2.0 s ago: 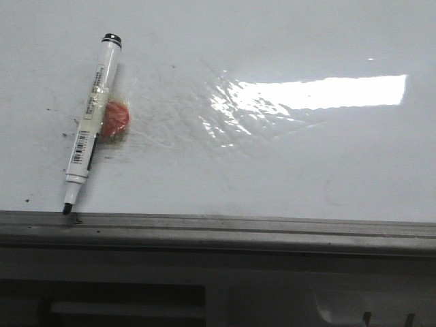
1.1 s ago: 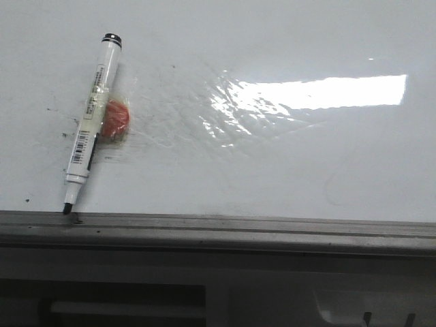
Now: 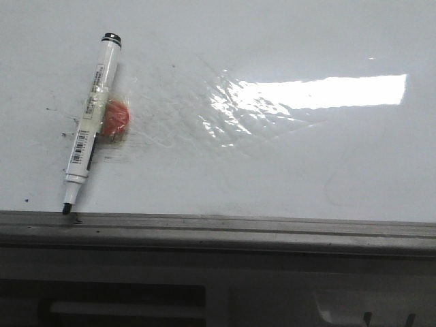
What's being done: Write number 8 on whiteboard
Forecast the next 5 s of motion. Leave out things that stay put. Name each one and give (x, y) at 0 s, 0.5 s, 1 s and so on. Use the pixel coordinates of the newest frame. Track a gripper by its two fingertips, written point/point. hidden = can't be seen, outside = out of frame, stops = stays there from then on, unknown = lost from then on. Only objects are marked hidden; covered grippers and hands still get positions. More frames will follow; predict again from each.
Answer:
white marker with taped red magnet: (92, 121) (92, 121) (92, 121) (92, 121) (92, 121) (92, 121) (87, 117) (82, 112) (110, 111) (157, 95) (164, 82)
left gripper: outside outside outside outside outside (56, 132)/(8, 143) (74, 148)/(31, 124) (93, 163)/(54, 106) (99, 183)/(75, 157) (114, 218)/(95, 167) (124, 205)/(108, 150)

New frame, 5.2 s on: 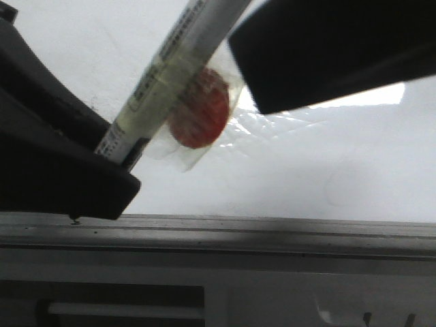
white marker with taped red magnet: (167, 76) (164, 81) (172, 78) (214, 31) hidden hidden hidden hidden hidden (426, 0) (429, 4)
left gripper: (128, 200)/(112, 143) (127, 207)/(105, 150) (126, 205)/(108, 151) (120, 107)/(100, 70) outside outside outside outside outside outside outside
right gripper: (245, 76)/(269, 44) (141, 125)/(172, 91) (116, 135)/(145, 103) (181, 55)/(198, 40) outside outside outside outside outside outside outside

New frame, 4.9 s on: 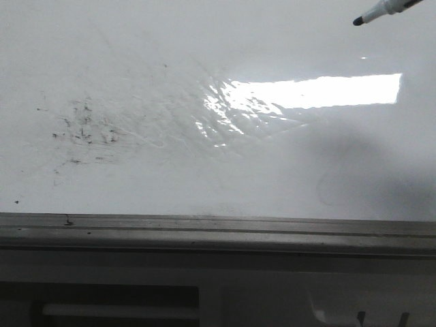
white marker with taped red magnet: (433, 0) (412, 18) (371, 16) (353, 36) (341, 46) (375, 65) (392, 87) (374, 69) (360, 37) (349, 25) hidden
right gripper: outside (409, 20)/(416, 5) (362, 18)/(368, 5) (343, 37)/(349, 23) (331, 50)/(338, 36) (367, 69)/(374, 54) (385, 94)/(394, 73) (364, 73)/(374, 54) (350, 37)/(358, 22) (338, 25)/(346, 11) outside

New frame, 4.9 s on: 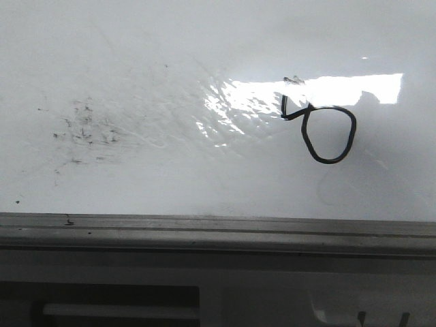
white marker with taped red magnet: hidden (402, 0) (381, 14) (315, 70) (265, 62) (262, 67) (259, 72) (251, 74) (240, 74) (213, 69) (175, 64)
left gripper: outside outside (124, 67)/(109, 35) (196, 146)/(189, 88) (204, 177)/(195, 114) (215, 173)/(200, 113) (227, 170)/(206, 111) (232, 165)/(207, 108) (233, 160)/(205, 103) (217, 146)/(180, 88) (185, 122)/(142, 63)
right gripper: outside outside outside (302, 84)/(304, 47) (244, 81)/(253, 43) (240, 90)/(249, 51) (236, 99)/(245, 59) (226, 109)/(244, 59) (213, 121)/(245, 52) outside outside

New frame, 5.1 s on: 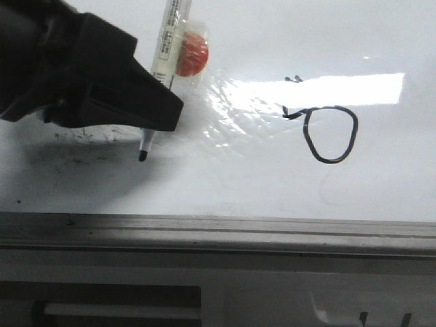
white marker with taped red magnet: (168, 63) (179, 65) (190, 68) (202, 71) (210, 72) (213, 72) (213, 72) (215, 73) stops
left gripper: (178, 117)/(135, 58) (189, 117)/(161, 60) (200, 118)/(188, 61) (211, 118)/(215, 63) (220, 121)/(228, 64) (223, 121)/(232, 63) (223, 121)/(233, 63) (223, 121)/(234, 63) (263, 115)/(255, 46) outside outside

